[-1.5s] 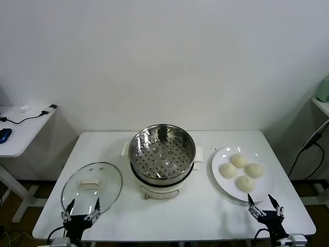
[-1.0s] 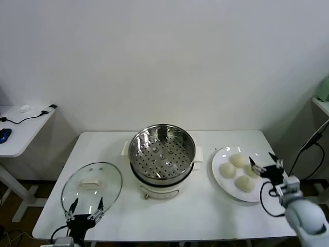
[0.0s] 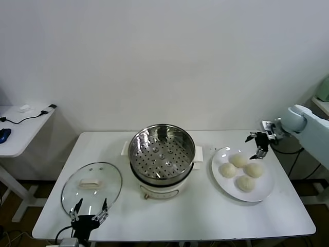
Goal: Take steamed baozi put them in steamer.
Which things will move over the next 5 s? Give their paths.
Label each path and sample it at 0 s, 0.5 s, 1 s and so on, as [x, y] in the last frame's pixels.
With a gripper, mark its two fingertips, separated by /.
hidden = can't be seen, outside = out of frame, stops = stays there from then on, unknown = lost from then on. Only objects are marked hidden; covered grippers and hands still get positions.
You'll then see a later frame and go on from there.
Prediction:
white baozi: [239, 160] [238, 160] [238, 160] [237, 156] [222, 150] [187, 142] [161, 138] [162, 142] stops
robot's left gripper: [82, 199]/[106, 198] [82, 200]/[106, 199] [83, 200]/[106, 200] [84, 200]/[107, 200] [85, 198]/[109, 198] [88, 197]/[111, 198] [89, 198]/[113, 199] [89, 198]/[112, 198] [89, 197]/[113, 197] [88, 195]/[112, 196] [86, 196]/[110, 196]
robot's right gripper: [245, 145]/[250, 162] [242, 152]/[247, 167] [239, 153]/[242, 168] [240, 154]/[242, 166] [213, 120]/[219, 132] [159, 128]/[172, 136] [157, 140]/[172, 143] [157, 143]/[172, 145] [159, 136]/[178, 140] [203, 114]/[217, 129] [232, 142]/[238, 160]

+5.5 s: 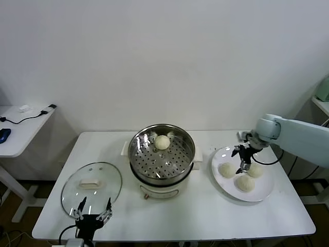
white baozi: [228, 170] [228, 170] [227, 169] [199, 154] [171, 138] [154, 143] [148, 153] [146, 154] stops
robot's left gripper: [86, 197]/[110, 198] [86, 198]/[109, 198] [86, 197]/[110, 197] [88, 195]/[112, 195] [91, 193]/[115, 194] [91, 194]/[115, 195] [91, 195]/[115, 195] [92, 195]/[116, 196] [94, 193]/[118, 194] [94, 192]/[118, 193] [93, 195]/[117, 196]
robot's right gripper: [234, 161]/[237, 178] [229, 162]/[231, 179] [228, 164]/[230, 177] [222, 135]/[226, 149] [169, 122]/[172, 137] [152, 141]/[154, 156] [148, 149]/[149, 163] [146, 144]/[148, 162] [176, 123]/[183, 142] [236, 147]/[243, 166] [248, 171]/[253, 189]

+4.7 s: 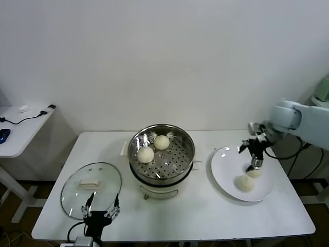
white baozi: [246, 183] [246, 183] [245, 183] [234, 167] [206, 130] [180, 150] [163, 165] [160, 170] stops
robot's right gripper: [243, 159]/[249, 178] [249, 175]/[253, 194] [246, 176]/[249, 193] [241, 165]/[246, 180] [195, 125]/[206, 139] [160, 151]/[177, 158] [155, 170]/[172, 174] [150, 171]/[171, 175] [171, 140]/[190, 150] [237, 134]/[247, 151] [256, 156]/[263, 173]

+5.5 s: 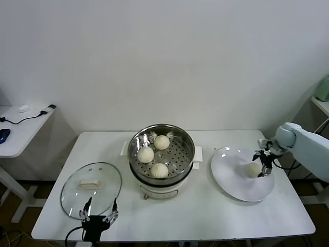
white baozi: [254, 170] [255, 168] [233, 139] [194, 129] [177, 148] [178, 157] stops
robot's left gripper: [92, 198]/[115, 198] [92, 198]/[116, 199] [92, 195]/[116, 196] [92, 193]/[116, 194] [90, 193]/[115, 194] [91, 192]/[115, 193] [91, 191]/[115, 192] [91, 187]/[115, 188] [85, 182]/[110, 183] [78, 176]/[103, 179] [78, 176]/[95, 184]
robot's right gripper: [255, 163]/[259, 179] [256, 163]/[259, 176] [235, 128]/[239, 142] [186, 122]/[189, 137] [178, 146]/[179, 161] [178, 151]/[179, 168] [174, 136]/[176, 155] [186, 96]/[178, 112] [237, 101]/[219, 109] [265, 152]/[246, 153] [268, 177]/[248, 177]

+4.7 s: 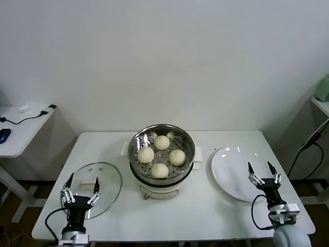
glass lid with white handle: [91, 190] [91, 190] [91, 190] [91, 191] [89, 191] [90, 184] [95, 165] [99, 146] [139, 144] [161, 147] [164, 149]
robot's left gripper: [73, 174]/[97, 178] [83, 180]/[94, 189] [82, 178]/[88, 188] [81, 172]/[86, 182] [83, 176]/[85, 180] [77, 174]/[77, 175] [63, 148]/[64, 150] [84, 130]/[85, 131] [127, 127]/[128, 129] [153, 130]/[153, 131] [156, 133]/[156, 135]
robot's right gripper: [267, 165]/[247, 165] [270, 181]/[250, 180] [272, 185]/[251, 185] [271, 189]/[250, 188] [271, 190]/[250, 189] [273, 187]/[251, 187] [272, 185]/[250, 185] [268, 185]/[246, 185] [268, 186]/[246, 186] [271, 188]/[250, 188] [273, 189]/[251, 189]

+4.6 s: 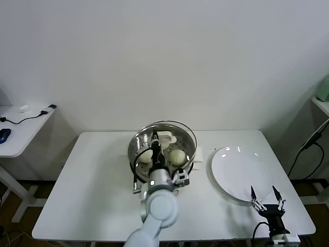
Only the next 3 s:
robot's left gripper: [155, 131]/[155, 132] [156, 134]/[156, 135] [156, 135]/[156, 137] [157, 137]/[157, 139] [158, 133]/[161, 144] [142, 126]/[156, 140] [92, 139]/[115, 146]

